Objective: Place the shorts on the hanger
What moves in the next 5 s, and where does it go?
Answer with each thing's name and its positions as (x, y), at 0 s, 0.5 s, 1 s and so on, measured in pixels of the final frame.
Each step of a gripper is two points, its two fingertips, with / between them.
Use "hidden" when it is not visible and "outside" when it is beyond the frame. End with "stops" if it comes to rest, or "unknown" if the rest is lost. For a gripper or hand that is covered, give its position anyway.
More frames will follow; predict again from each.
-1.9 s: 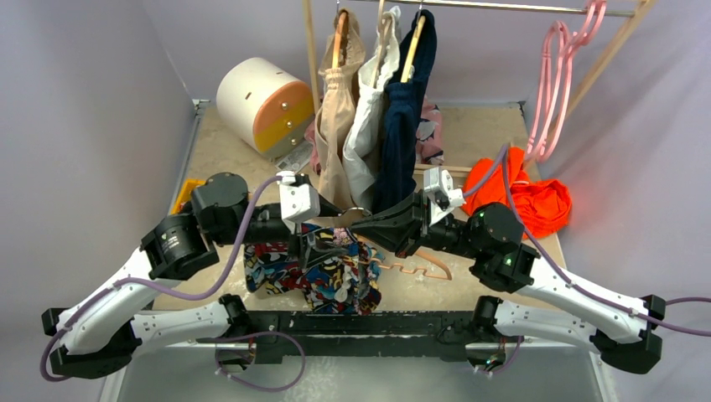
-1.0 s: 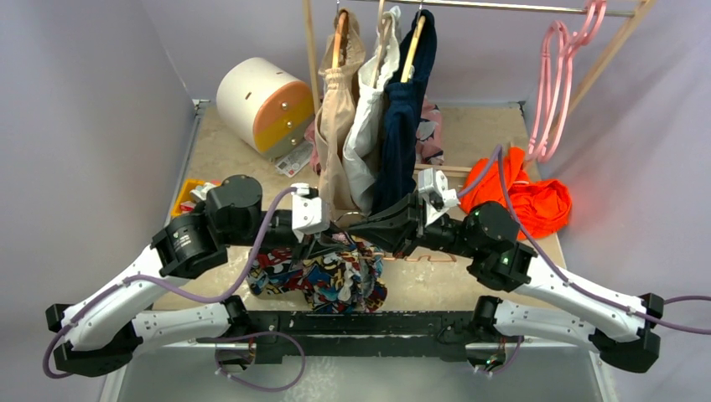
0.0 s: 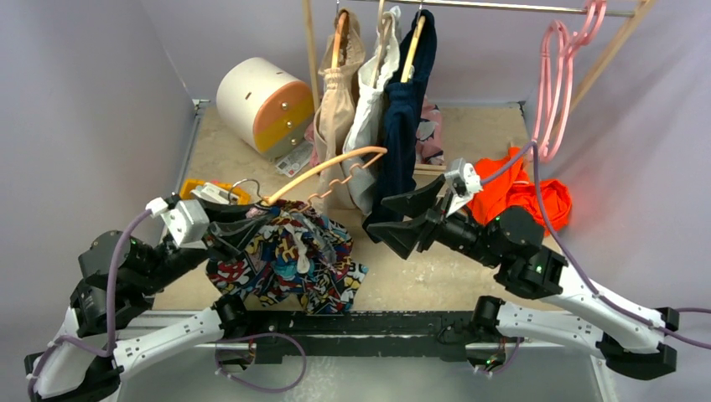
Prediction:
colorful comic-print shorts: (288, 255) (286, 249) (285, 247) (292, 251) (299, 261) (306, 265) (311, 265) (315, 264) (331, 255) (344, 243) (350, 233)
peach hanger with metal hook: (278, 209) (264, 196) (262, 192) (270, 207) (285, 229) (295, 240) (301, 242) (317, 241) (324, 236) (329, 228) (328, 220)
robot's left gripper: (268, 205)/(272, 211) (253, 192)/(258, 198) (250, 187)/(255, 194) (258, 203)/(261, 210) (274, 227)/(276, 234) (284, 240)/(287, 247) (292, 240)/(294, 247) (302, 237)/(304, 243) (318, 233)/(320, 239) (316, 216)/(319, 222) (321, 213)/(324, 219)
robot's right gripper: (366, 225)/(378, 201) (338, 238)/(352, 226) (339, 242)/(345, 237) (370, 213)/(370, 213) (392, 216)/(392, 216) (415, 214)/(415, 214) (419, 214)/(419, 214) (417, 216)/(417, 216) (397, 204)/(397, 204) (367, 161)/(367, 161) (331, 172)/(331, 172)

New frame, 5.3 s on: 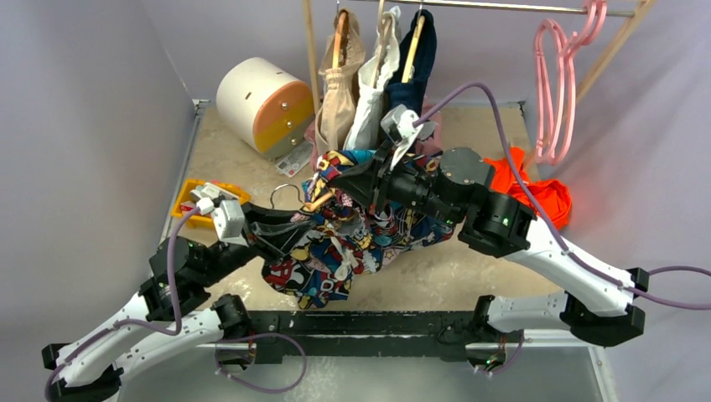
colorful comic-print shorts: (349, 230) (349, 232) (351, 234) (355, 255) (360, 272) (357, 274) (360, 276) (359, 277) (358, 278) (357, 276) (356, 269)
peach hanger with metal hook: (322, 217) (329, 218) (317, 224) (322, 243) (325, 253) (327, 252) (332, 252) (333, 252) (335, 252) (341, 250) (354, 240)
robot's left gripper: (313, 212)/(316, 217) (319, 215)/(322, 220) (307, 221)/(310, 227) (314, 240)/(315, 246) (317, 250)/(318, 257) (322, 247)/(323, 254) (332, 247)/(333, 254) (335, 246)/(336, 253) (335, 246)/(336, 254) (325, 232)/(329, 255) (295, 216)/(303, 235)
robot's right gripper: (332, 177)/(332, 177) (318, 206)/(332, 184) (372, 185)/(388, 161) (355, 207)/(367, 182) (365, 240)/(369, 213) (352, 242)/(353, 228) (351, 243)/(352, 212) (333, 235)/(334, 220) (325, 236)/(325, 234) (337, 234)/(337, 234) (351, 221)/(351, 221)

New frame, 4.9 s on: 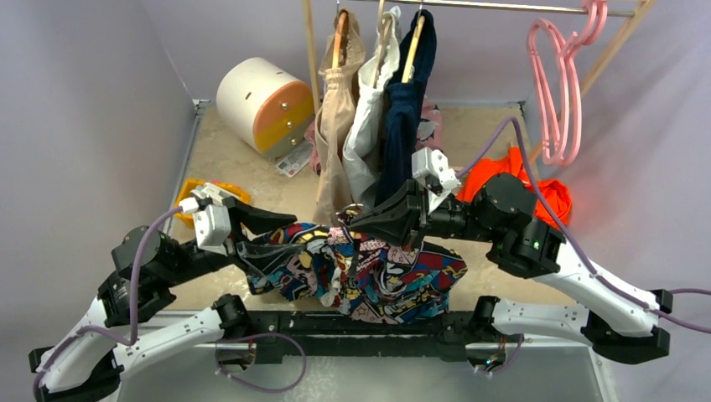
colorful comic-print shorts: (355, 271) (359, 262) (362, 252) (364, 248) (365, 246) (367, 247) (372, 255) (378, 263) (379, 273) stops
peach hanger with metal hook: (352, 242) (362, 234) (374, 226) (375, 218) (373, 215) (372, 216) (378, 228) (384, 240) (385, 255) (384, 257) (378, 255)
robot's left gripper: (298, 218)/(306, 242) (266, 200)/(267, 201) (256, 183)/(270, 199) (293, 192)/(306, 208) (309, 193)/(316, 201) (271, 183)/(273, 184) (263, 189)/(278, 212) (285, 188)/(296, 222) (295, 222)/(299, 253) (299, 232)/(302, 262) (311, 244)/(312, 256)
robot's right gripper: (350, 223)/(350, 223) (359, 217)/(359, 216) (376, 199)/(376, 199) (372, 184)/(372, 184) (368, 187)/(368, 187) (378, 184)/(378, 184) (383, 187)/(383, 186) (381, 219)/(381, 219) (381, 236)/(381, 235) (378, 237)/(378, 237) (369, 235)/(369, 235)

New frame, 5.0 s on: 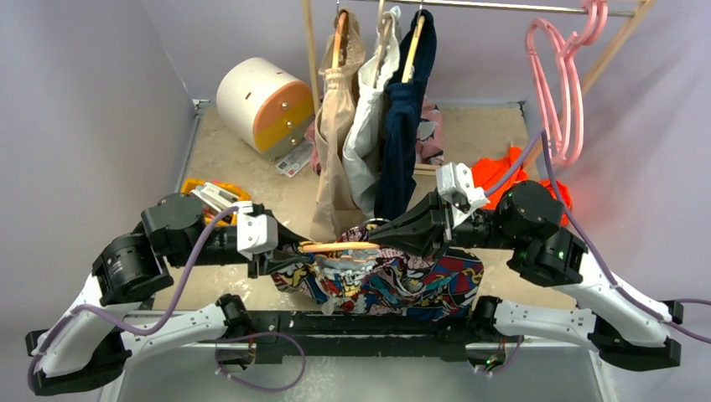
colorful comic-print shorts: (377, 273) (371, 273) (365, 274) (363, 274) (347, 258) (328, 246) (327, 241) stops
peach hanger with metal hook: (378, 255) (374, 254) (365, 252) (361, 249) (339, 236) (321, 222) (318, 215) (319, 214) (317, 212) stops
robot's left gripper: (311, 244)/(312, 257) (325, 229)/(327, 260) (337, 219)/(339, 251) (350, 240)/(350, 245) (319, 227)/(320, 232) (302, 212)/(304, 217) (300, 207)/(302, 211) (300, 206)/(302, 210) (298, 206)/(301, 210) stops
robot's right gripper: (369, 235)/(369, 235) (365, 235)/(365, 235) (359, 232)/(359, 232) (355, 229)/(355, 229) (370, 223)/(376, 195) (363, 206)/(374, 184) (347, 197)/(359, 178) (344, 191)/(351, 182) (369, 178)/(369, 178) (377, 191)/(394, 171) (368, 183)/(388, 157)

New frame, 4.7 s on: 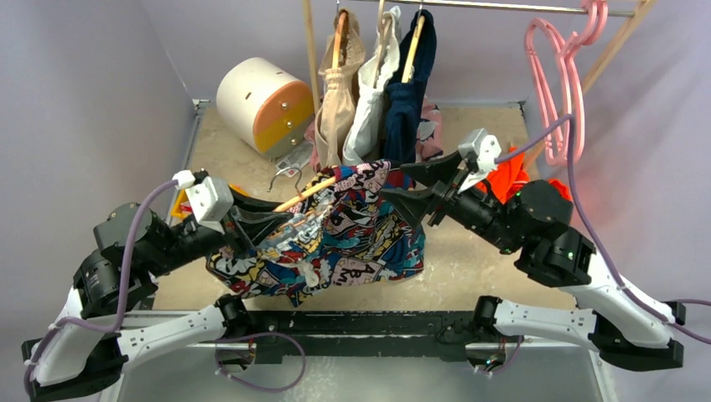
colorful comic-print shorts: (324, 237) (326, 238) (327, 232) (325, 237) (324, 242) (322, 247) (321, 248) (320, 248) (319, 249) (324, 252) (333, 256)
peach hanger with metal hook: (309, 211) (313, 209) (313, 201) (314, 207) (314, 215) (314, 222) (313, 221) (311, 221) (310, 220) (316, 225) (326, 235)
robot's left gripper: (291, 207)/(293, 211) (295, 207)/(297, 212) (294, 197)/(296, 201) (294, 195)/(297, 198) (289, 200)/(292, 204) (296, 218)/(298, 222) (290, 216)/(292, 220) (290, 218)/(292, 222) (291, 218)/(293, 223) (298, 220)/(300, 225) (312, 231)/(313, 236)
robot's right gripper: (380, 188)/(398, 166) (360, 184)/(380, 158) (347, 185)/(364, 165) (323, 193)/(337, 179) (349, 171)/(349, 171) (372, 161)/(372, 161) (362, 177)/(379, 164) (350, 183)/(366, 172) (360, 176)/(360, 176) (351, 182)/(351, 182) (389, 187)/(399, 162)

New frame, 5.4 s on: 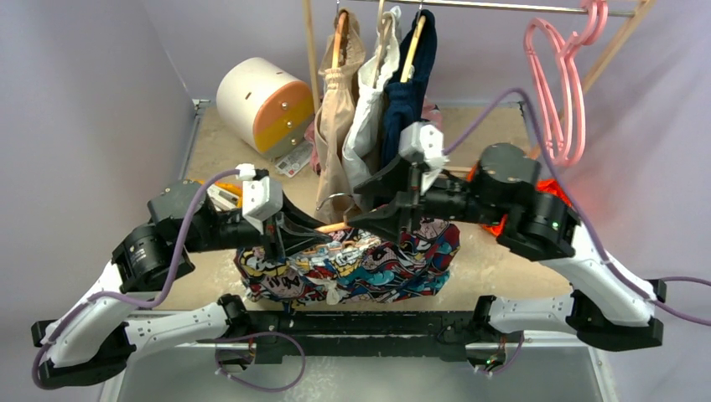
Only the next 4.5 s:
colorful comic-print shorts: (347, 263) (350, 267) (350, 273) (360, 260) (356, 247) (353, 246) (348, 242) (347, 234) (356, 215) (348, 220)
peach hanger with metal hook: (347, 238) (350, 241) (349, 245) (366, 226) (360, 211) (356, 209) (354, 208) (358, 203) (382, 184) (385, 188)
robot's left gripper: (332, 231)/(332, 236) (338, 233)/(339, 238) (337, 238)/(338, 243) (271, 187)/(285, 215) (278, 187)/(301, 201) (298, 191)/(313, 197) (302, 196)/(303, 196) (314, 201)/(318, 205) (191, 189)/(199, 227) (125, 171)/(137, 208)
robot's right gripper: (348, 218)/(353, 189) (345, 229)/(346, 220) (341, 236)/(341, 234) (362, 214)/(362, 212) (357, 197)/(358, 195) (353, 196)/(354, 194) (353, 195)/(354, 194) (349, 191)/(350, 189) (403, 163)/(403, 160) (378, 161)/(378, 157)

